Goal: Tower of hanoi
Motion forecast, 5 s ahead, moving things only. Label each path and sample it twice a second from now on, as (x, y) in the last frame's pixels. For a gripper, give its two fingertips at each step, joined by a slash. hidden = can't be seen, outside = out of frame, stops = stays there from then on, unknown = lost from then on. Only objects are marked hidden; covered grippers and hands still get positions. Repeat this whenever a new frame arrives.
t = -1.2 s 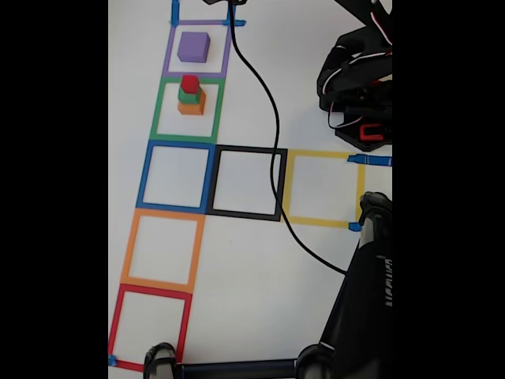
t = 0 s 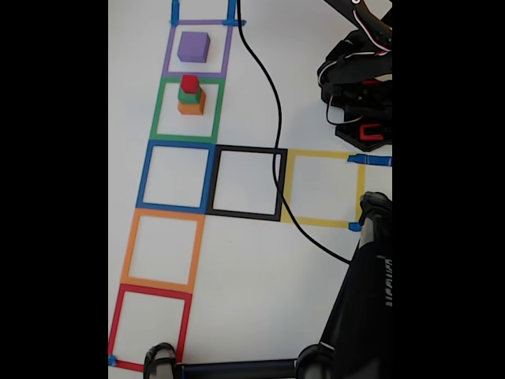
black robot gripper: outside (183, 21)/(199, 0) (177, 42)/(201, 0) (178, 53)/(201, 4) (180, 60)/(202, 13) (182, 64)/(204, 19) (187, 67)/(208, 24) (186, 71)/(206, 30) (186, 68)/(204, 31) (186, 64)/(204, 33) (186, 64)/(203, 35)

